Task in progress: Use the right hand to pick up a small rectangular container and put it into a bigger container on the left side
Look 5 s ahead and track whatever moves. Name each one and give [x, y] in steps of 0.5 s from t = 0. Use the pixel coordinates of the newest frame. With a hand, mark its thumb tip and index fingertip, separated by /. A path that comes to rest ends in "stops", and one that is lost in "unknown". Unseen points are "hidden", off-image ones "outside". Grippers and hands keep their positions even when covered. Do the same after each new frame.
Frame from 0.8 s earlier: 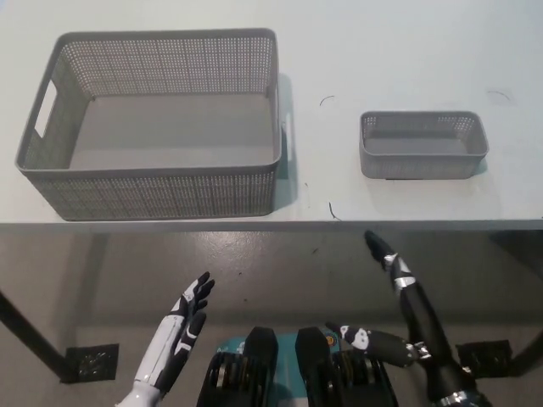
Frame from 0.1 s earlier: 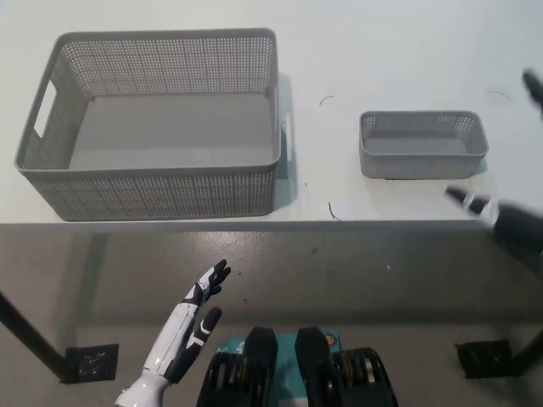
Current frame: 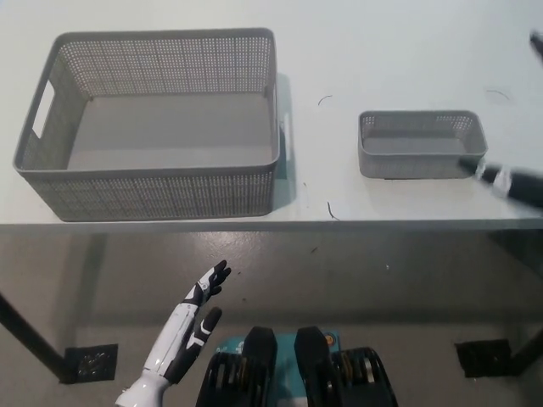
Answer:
small gray rectangular basket: [423, 144] [423, 144] [423, 144] [423, 144] [423, 144] [424, 148] [421, 146] [409, 131] [415, 43] hidden [117, 36]
left robot hand: [218, 309]/[224, 262] [219, 313]/[225, 266] [219, 315]/[225, 269] [218, 315]/[225, 270] [219, 318]/[226, 270] [218, 321]/[226, 274] [217, 325]/[224, 279] [217, 326]/[224, 281] [216, 323]/[223, 277] [216, 318]/[225, 273] [217, 316]/[227, 271]
right robot hand: [462, 163]/[533, 36] [423, 67]/[441, 0] [423, 128]/[390, 58] [428, 137]/[395, 81] [428, 158]/[395, 102] [426, 173]/[398, 118] [416, 176]/[397, 120] [397, 158]/[400, 105] [408, 51]/[414, 34] outside [115, 70]/[115, 0]

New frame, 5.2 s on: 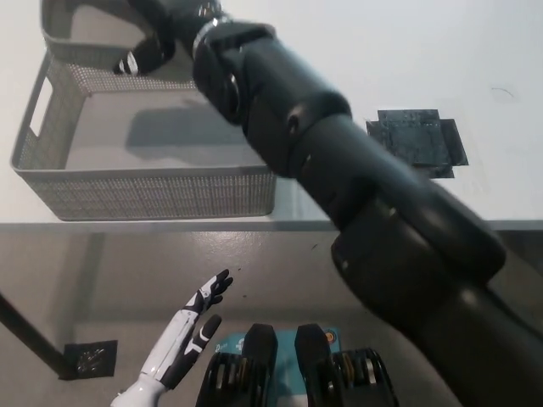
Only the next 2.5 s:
small gray rectangular basket: [117, 36] [176, 136] [180, 142] stops
left robot hand: [218, 316]/[227, 270] [223, 313]/[232, 268] [225, 323]/[234, 278] [226, 325]/[235, 280] stops
right robot hand: [115, 70]/[115, 0] [140, 127]/[126, 37] [142, 40]/[142, 5] outside [380, 124]/[402, 8] [378, 226]/[404, 113]

